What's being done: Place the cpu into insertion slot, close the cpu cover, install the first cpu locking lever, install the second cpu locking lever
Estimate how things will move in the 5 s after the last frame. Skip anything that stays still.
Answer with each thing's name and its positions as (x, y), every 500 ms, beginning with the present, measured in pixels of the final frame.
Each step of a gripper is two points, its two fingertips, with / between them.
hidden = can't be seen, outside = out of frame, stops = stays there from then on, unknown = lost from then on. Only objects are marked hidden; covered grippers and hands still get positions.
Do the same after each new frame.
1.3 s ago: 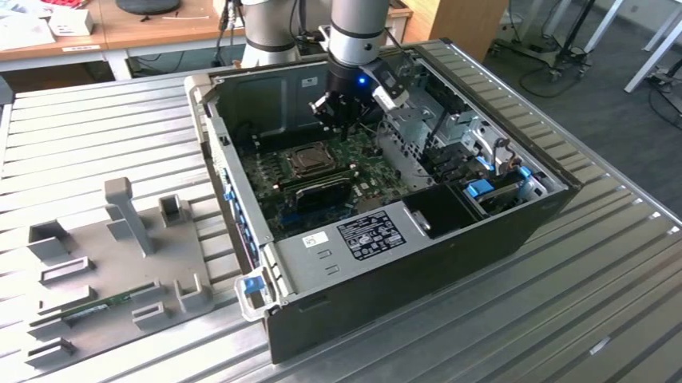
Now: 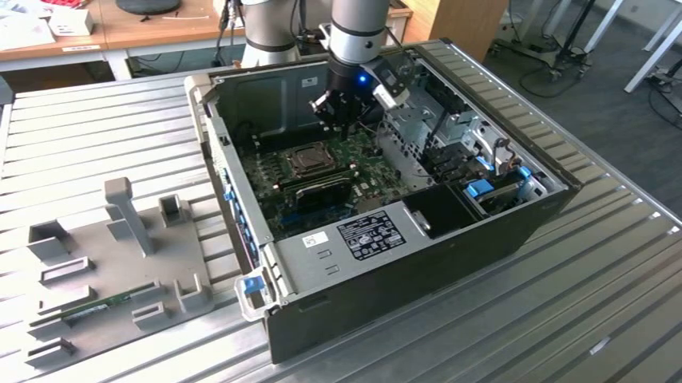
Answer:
gripper: (342, 135)/(342, 135) (342, 133)/(342, 133) (342, 133)/(342, 133) (341, 133)/(341, 133) (340, 134)/(340, 134) (331, 137)/(331, 137) (320, 140)/(320, 140) (314, 143)/(314, 143) stops

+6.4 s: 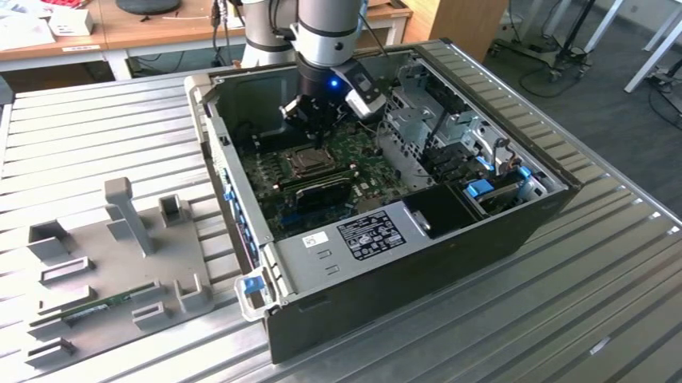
metal cpu locking lever: (329, 151) (328, 153) (328, 154) (327, 155) (326, 157) (324, 159) (322, 161) (320, 163) (319, 165) stops
gripper: (318, 144)/(318, 144) (319, 147)/(319, 147) (320, 147)/(320, 147) (320, 148)/(320, 148) (318, 151)/(318, 151) (315, 154)/(315, 154) (310, 157)/(310, 157) (307, 160)/(307, 160) (307, 164)/(307, 164) (303, 168)/(303, 168) (301, 171)/(301, 171)

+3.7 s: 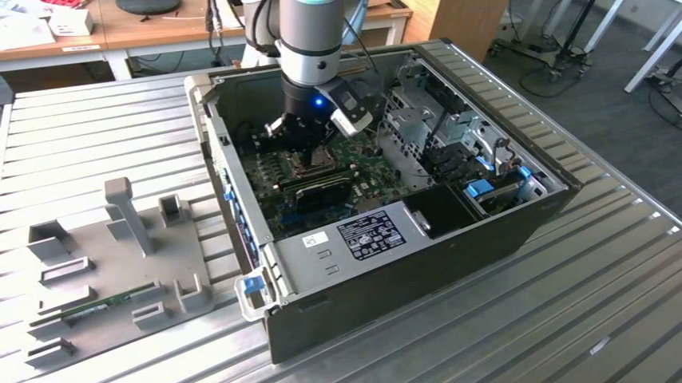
gripper: (307, 161)/(307, 161) (306, 165)/(306, 165) (302, 170)/(302, 170) (301, 172)/(301, 172) stops

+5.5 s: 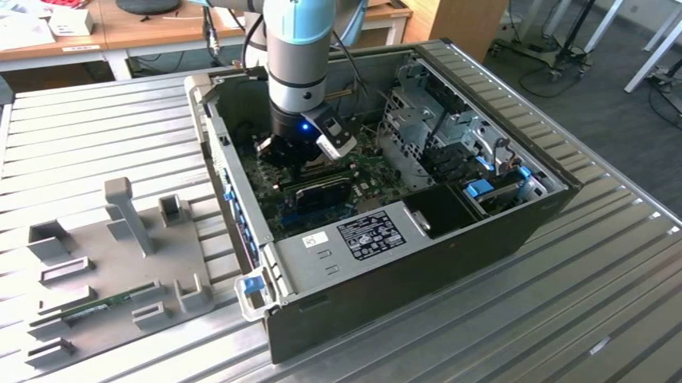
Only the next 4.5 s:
gripper: (297, 175)/(297, 175) (297, 176)/(297, 176) (297, 176)/(297, 176) (297, 173)/(297, 173) (297, 170)/(297, 170) (300, 168)/(300, 168) (312, 165)/(312, 165) (314, 161)/(314, 161) (312, 155)/(311, 156) (311, 155)/(311, 155)

